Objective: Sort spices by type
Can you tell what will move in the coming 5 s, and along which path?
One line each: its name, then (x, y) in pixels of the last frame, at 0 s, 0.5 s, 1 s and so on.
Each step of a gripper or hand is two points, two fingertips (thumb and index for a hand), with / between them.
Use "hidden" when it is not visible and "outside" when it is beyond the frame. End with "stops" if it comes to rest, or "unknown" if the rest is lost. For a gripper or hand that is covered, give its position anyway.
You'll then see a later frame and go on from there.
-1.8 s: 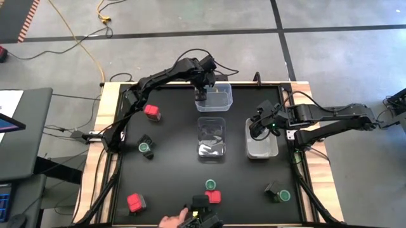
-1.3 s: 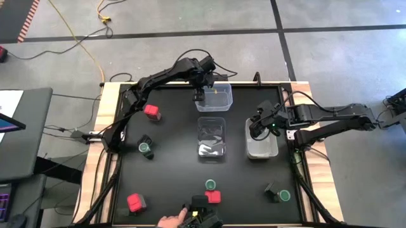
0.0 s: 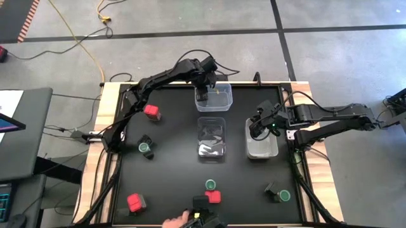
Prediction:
robot's left gripper: (204, 85)/(205, 89) (204, 85)/(205, 89) (206, 87)/(206, 90) (208, 85)/(208, 88) (205, 85)/(204, 88) (204, 85)/(204, 88) (202, 87)/(203, 90) (202, 96)/(202, 98) (204, 116)/(205, 119) (203, 125)/(204, 128) (203, 125)/(204, 128)

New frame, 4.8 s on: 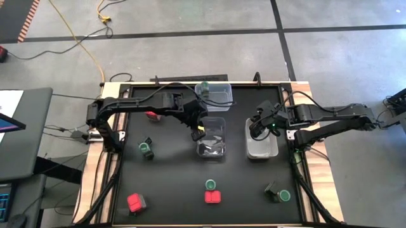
robot's left gripper: (203, 125)/(204, 128) (203, 125)/(204, 128) (203, 132)/(204, 135) (181, 138)/(182, 141) (167, 138)/(168, 141) (165, 140)/(165, 143) (160, 141)/(160, 145) stops
robot's right gripper: (251, 120)/(253, 117) (251, 120)/(253, 117) (250, 120)/(253, 117) (236, 113)/(239, 110) (221, 103)/(229, 101) (210, 102)/(217, 99) (227, 120)/(237, 112) (255, 157)/(267, 151) (280, 183)/(286, 169) (291, 198)/(289, 182) (289, 202)/(286, 186)

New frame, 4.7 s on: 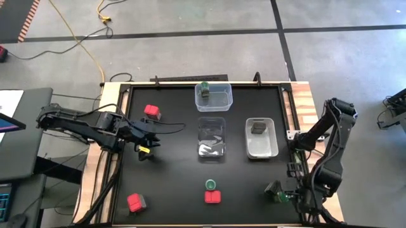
hand on the right: outside outside outside outside outside outside outside (246, 227)/(244, 217) (247, 225)/(244, 214) (249, 222)/(244, 208) (247, 222)/(242, 206)
robot's left gripper: (160, 141)/(160, 145) (160, 141)/(160, 145) (160, 141)/(160, 145) (160, 141)/(160, 145) (160, 141)/(160, 145) (160, 141)/(160, 145) (162, 136)/(162, 139) (163, 131)/(164, 134) stops
robot's right gripper: (291, 200)/(288, 184) (289, 202)/(285, 186) (285, 207)/(281, 192) (287, 210)/(284, 199) (276, 201)/(275, 190) (236, 152)/(238, 142) (220, 104)/(221, 95) (221, 93)/(222, 85) (217, 96)/(217, 88) (218, 95)/(219, 86) (219, 94)/(220, 86)

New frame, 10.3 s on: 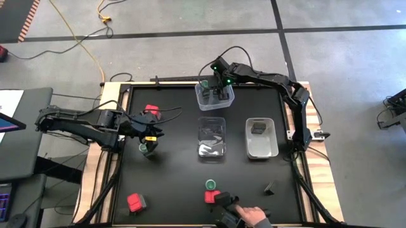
hand on the right: (242, 219)/(235, 206) (241, 218)/(232, 205) (245, 222)/(239, 212) (248, 225)/(246, 218) outside outside outside outside outside outside outside
robot's right gripper: (214, 90)/(213, 81) (213, 89)/(212, 80) (213, 86)/(212, 77) (216, 85)/(217, 75) (228, 84)/(233, 76) (236, 90)/(242, 85) (230, 88)/(238, 84) (231, 93)/(237, 91) (230, 94)/(235, 92) (230, 95)/(233, 94) (231, 96)/(231, 95)

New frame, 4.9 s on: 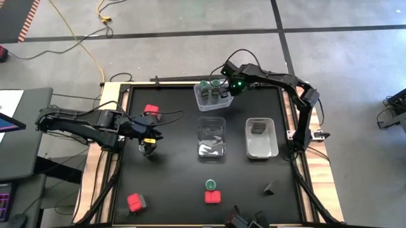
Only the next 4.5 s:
robot's left gripper: (162, 134)/(163, 137) (162, 134)/(163, 137) (162, 134)/(163, 137) (162, 134)/(163, 137) (162, 134)/(163, 137) (162, 134)/(163, 137) (162, 134)/(163, 137) (163, 133)/(163, 136) (163, 133)/(164, 136) (162, 126)/(167, 132)
robot's right gripper: (231, 95)/(231, 95) (230, 99)/(231, 99) (231, 101)/(231, 101) (229, 102)/(230, 102) (230, 101)/(231, 101) (228, 101)/(231, 101) (229, 97)/(235, 97) (239, 115)/(245, 111) (240, 138)/(244, 131) (247, 148)/(251, 141)

